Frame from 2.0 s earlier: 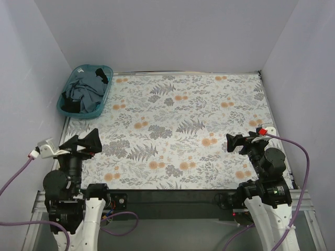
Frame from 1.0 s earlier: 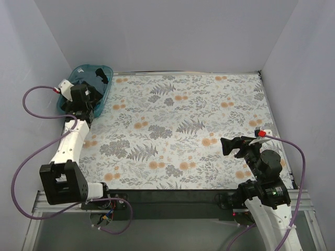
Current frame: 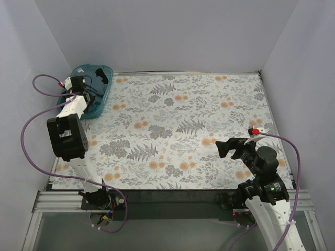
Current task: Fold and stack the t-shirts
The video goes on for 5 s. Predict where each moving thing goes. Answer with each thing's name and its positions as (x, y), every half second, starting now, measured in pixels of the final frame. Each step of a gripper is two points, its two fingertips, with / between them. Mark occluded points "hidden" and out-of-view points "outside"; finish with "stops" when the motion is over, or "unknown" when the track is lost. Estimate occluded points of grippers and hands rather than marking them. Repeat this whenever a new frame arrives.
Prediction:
blue-grey t-shirt: (85, 91) (85, 85) (144, 94) (166, 113) (188, 132) (196, 140) (196, 140) (196, 134) (196, 128) stops
robot's left gripper: (88, 104)/(91, 101) (82, 79)/(84, 77) (156, 61)/(158, 61) (167, 95)/(170, 95) (143, 130)/(155, 127) (147, 147)/(159, 145) (143, 150)/(156, 147) (134, 142)/(147, 141) (135, 136)/(148, 134) (147, 149)/(160, 147) (157, 151)/(166, 150)
robot's right gripper: (216, 141)/(234, 138) (220, 138)/(239, 136) (228, 131)/(249, 128) (230, 129)/(252, 126) (219, 135)/(236, 133) (203, 159)/(213, 158) (193, 165)/(202, 163) (196, 136)/(197, 136) (184, 77)/(197, 71) (208, 117)/(221, 113) (207, 144)/(219, 142)

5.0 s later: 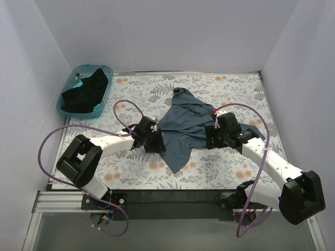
blue-grey t-shirt: (195, 128) (188, 129) (180, 131) (174, 134) (168, 137) (162, 140) (162, 141) (162, 141) (164, 140) (167, 128) (167, 124)
robot's left gripper: (159, 151)/(166, 150) (153, 143)/(155, 143) (130, 137)/(132, 137) (124, 133)/(126, 132) (122, 98)/(124, 97) (128, 86)/(143, 83) (134, 131)/(147, 128) (140, 142)/(148, 140) (140, 142)/(144, 141) (133, 121)/(138, 120) (131, 115)/(145, 112)
robot's right gripper: (207, 145)/(219, 142) (213, 142)/(226, 142) (220, 143)/(234, 143) (231, 142)/(233, 142) (199, 162)/(200, 162) (181, 161)/(188, 158) (191, 128)/(199, 126) (187, 125)/(193, 123) (196, 128)/(196, 127) (221, 142)/(222, 143) (215, 152)/(222, 153)

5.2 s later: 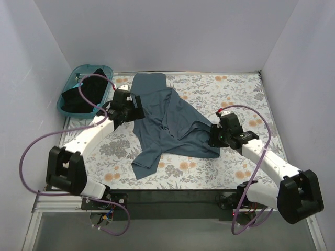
blue-grey t-shirt: (167, 124) (167, 124) (168, 124) (170, 125) (173, 125) (174, 125) (175, 125) (179, 123) (183, 121) (178, 117) (179, 116)
robot's left gripper: (129, 118)/(143, 114) (126, 143)/(140, 138) (126, 144)/(140, 139) (129, 141)/(142, 137) (134, 137)/(147, 133) (146, 136)/(153, 134) (148, 139)/(154, 137) (146, 139)/(153, 137) (139, 129)/(146, 128) (132, 120)/(139, 119) (124, 124)/(132, 122)
robot's right gripper: (209, 143)/(215, 143) (200, 143)/(206, 142) (210, 145)/(211, 145) (242, 150)/(243, 150) (233, 140)/(241, 143) (193, 130)/(199, 127) (189, 134)/(194, 131) (230, 103)/(236, 103) (216, 117)/(227, 117) (206, 146)/(216, 146) (221, 142)/(233, 146)

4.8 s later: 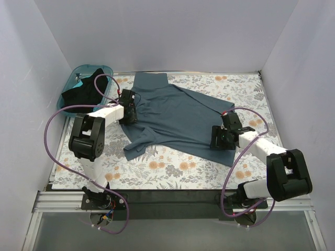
blue-grey t-shirt: (177, 117) (182, 114) (182, 114) (182, 114) (182, 114) (182, 114) (182, 111) stops
robot's left gripper: (125, 123)/(133, 122) (127, 112)/(135, 111) (123, 113)/(136, 108) (135, 132)/(143, 128) (137, 133)/(143, 130) (134, 133)/(136, 132) (123, 115)/(125, 115) (128, 102)/(130, 101) (121, 109)/(135, 107) (120, 129)/(133, 126) (124, 132)/(135, 129)
robot's right gripper: (212, 146)/(223, 148) (226, 135)/(237, 139) (217, 133)/(229, 135) (214, 141)/(226, 143) (214, 143)/(226, 143) (217, 143)/(227, 144) (220, 141)/(232, 143) (221, 139)/(233, 141) (221, 136)/(234, 137) (224, 141)/(237, 142) (225, 142)/(238, 144)

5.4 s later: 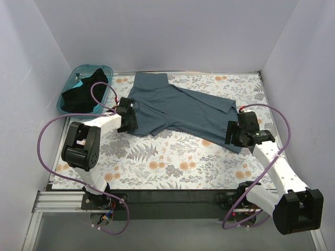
blue-grey t-shirt: (182, 110) (182, 110) (181, 111) (181, 111) (181, 110) (180, 108) (171, 96) (170, 99) (174, 126) (177, 138) (181, 137)
robot's left gripper: (126, 131)/(135, 129) (130, 131)/(132, 131) (130, 137)/(131, 137) (129, 137)/(131, 136) (129, 136)/(131, 136) (124, 121)/(125, 121) (100, 72)/(102, 71) (30, 44)/(32, 43) (90, 6)/(92, 5) (136, 74)/(138, 74) (137, 81)/(138, 81)
robot's right gripper: (228, 141)/(242, 143) (231, 142)/(251, 147) (239, 149)/(248, 153) (234, 150)/(242, 154) (233, 150)/(237, 151) (236, 139)/(236, 139) (255, 92)/(256, 93) (301, 59)/(303, 59) (272, 47)/(273, 47) (238, 88)/(239, 89) (240, 91)/(241, 91)

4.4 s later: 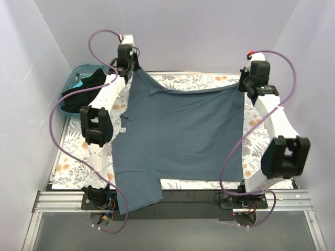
robot's left gripper: (135, 63)/(136, 63) (137, 81)/(138, 81) (135, 73)/(137, 73) (133, 86)/(134, 86) (132, 94)/(134, 93) (134, 115)/(136, 114) (137, 133)/(138, 132) (128, 125)/(139, 115) (131, 108)/(138, 103) (133, 108)/(138, 105) (131, 108)/(133, 107)
robot's right gripper: (241, 84)/(242, 84) (239, 94)/(240, 94) (242, 91)/(242, 91) (242, 96)/(243, 96) (244, 99)/(244, 99) (243, 109)/(244, 109) (240, 120)/(244, 121) (238, 112)/(248, 114) (239, 109)/(246, 111) (239, 107)/(246, 110) (241, 110)/(242, 110)

